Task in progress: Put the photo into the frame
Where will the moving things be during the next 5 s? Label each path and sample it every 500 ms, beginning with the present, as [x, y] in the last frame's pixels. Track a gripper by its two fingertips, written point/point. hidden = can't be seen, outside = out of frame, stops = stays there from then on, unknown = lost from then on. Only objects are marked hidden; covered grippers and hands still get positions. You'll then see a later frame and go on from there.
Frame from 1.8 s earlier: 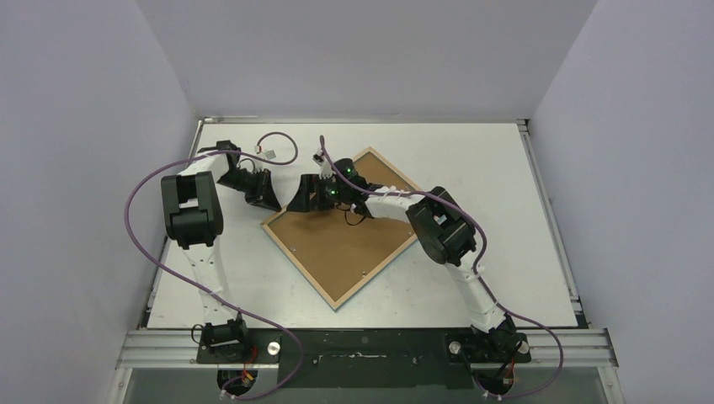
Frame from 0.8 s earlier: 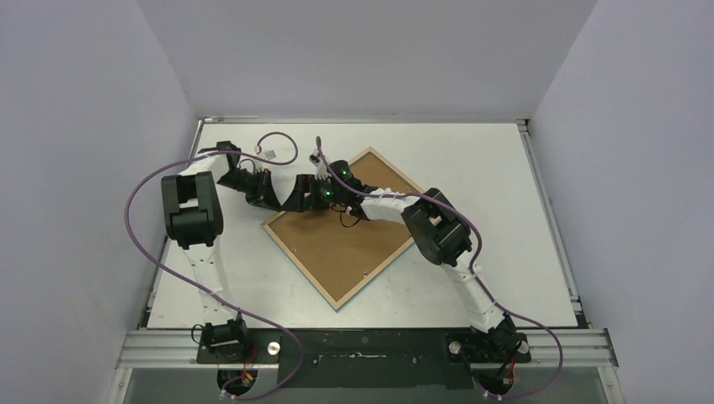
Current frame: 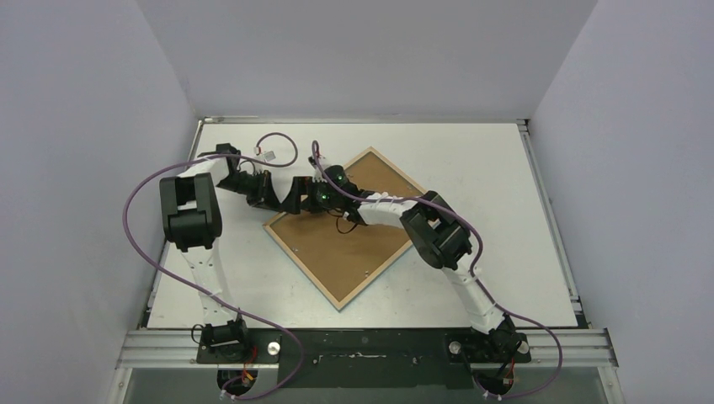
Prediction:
robot's left gripper: [283, 210]/[284, 210] [285, 196]/[290, 195] [322, 185]/[326, 185] [322, 177]/[325, 177] [323, 180]/[326, 180] [323, 180]/[326, 180] [323, 181]/[326, 180] [324, 182]/[326, 181] [324, 185]/[327, 184] stops
robot's right gripper: [280, 209]/[300, 206] [315, 183]/[336, 184] [349, 178]/[370, 182] [339, 169]/[359, 171] [337, 168]/[356, 169] [336, 170]/[355, 170] [332, 177]/[351, 176] [332, 177]/[351, 177] [329, 176]/[347, 178] [326, 175]/[345, 178] [352, 178]/[373, 183]

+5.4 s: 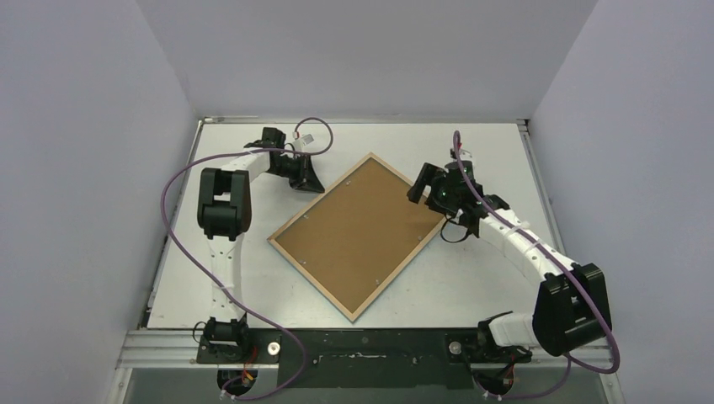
wooden picture frame with brown backing: [359, 232] [359, 232] [362, 226] [371, 228] [378, 234] stops
robot's left gripper: [323, 191]/[324, 191] [323, 191]/[324, 191] [317, 194]/[318, 193] [315, 209]/[315, 209] [317, 224]/[319, 223] [318, 203]/[321, 202] stops
robot's right gripper: [410, 194]/[437, 204] [417, 226]/[441, 242] [414, 201]/[434, 219] [411, 181]/[430, 197] [402, 170]/[424, 183] [343, 172]/[365, 175] [322, 197]/[342, 198] [315, 201]/[334, 202] [310, 204]/[329, 206] [310, 205]/[328, 206] [320, 200]/[338, 202]

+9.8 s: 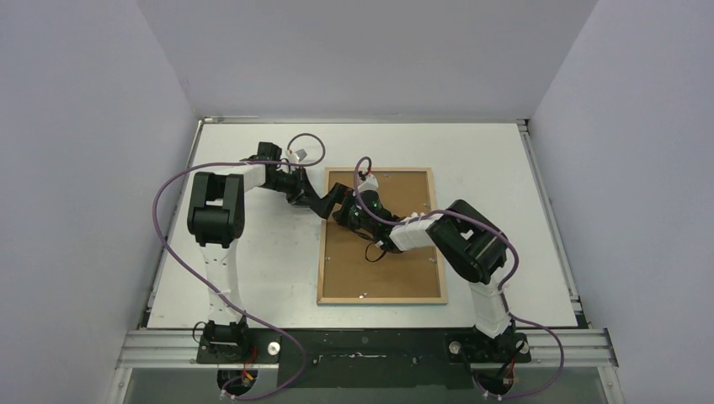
robot's left gripper: [323, 204]/[324, 203] [324, 204]/[324, 204] [324, 204]/[324, 204] [324, 204]/[324, 204] [323, 204]/[324, 204] [323, 204]/[324, 204] [323, 204]/[324, 203] [311, 203]/[313, 201] [310, 218]/[312, 219] [315, 235]/[316, 236] [323, 247]/[323, 248]
robot's right gripper: [312, 206]/[334, 213] [309, 205]/[332, 212] [306, 203]/[329, 209] [307, 204]/[331, 209] [311, 204]/[335, 208] [308, 199]/[332, 204] [306, 198]/[330, 204] [347, 177]/[369, 183] [420, 166]/[444, 179] [409, 164]/[430, 178] [369, 147]/[389, 157]

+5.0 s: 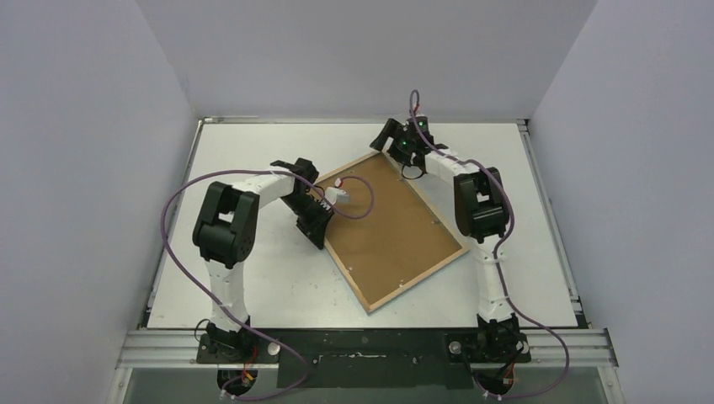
robot's left gripper: [322, 246]/[323, 248] [325, 226]/[328, 230] [296, 182]/[301, 182] [301, 187]/[305, 187] [303, 199]/[304, 199] [298, 219]/[299, 219] [299, 219]/[301, 219] [311, 217]/[312, 217] [302, 213]/[306, 211] [305, 218]/[307, 218] [306, 218]/[307, 218]
robot's right gripper: [370, 147]/[390, 157] [355, 155]/[377, 162] [432, 168]/[457, 184] [441, 218]/[464, 237] [432, 230]/[453, 250] [432, 208]/[455, 225] [409, 171]/[434, 185] [319, 193]/[343, 199] [308, 194]/[331, 200] [305, 206]/[325, 211] [299, 206]/[318, 210]

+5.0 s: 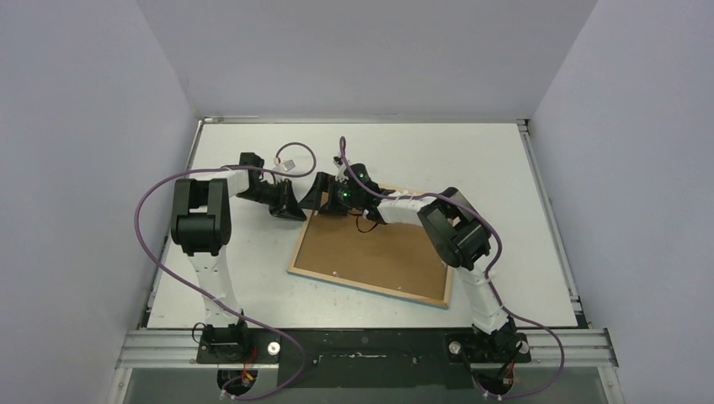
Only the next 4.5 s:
robot's left gripper: [306, 218]/[307, 218] [306, 218]/[307, 218] [306, 218]/[307, 218] [307, 219]/[308, 218] [302, 217]/[306, 215] [292, 202]/[302, 209] [299, 256]/[302, 272] [299, 251]/[301, 266] [288, 224]/[293, 236] [286, 225]/[291, 239]
robot's right gripper: [299, 206]/[318, 210] [297, 206]/[316, 210] [296, 205]/[316, 209] [299, 208]/[319, 211] [319, 209]/[344, 206] [391, 176]/[416, 167] [379, 190]/[399, 176] [378, 192]/[399, 179] [380, 192]/[400, 183] [385, 188]/[401, 183]

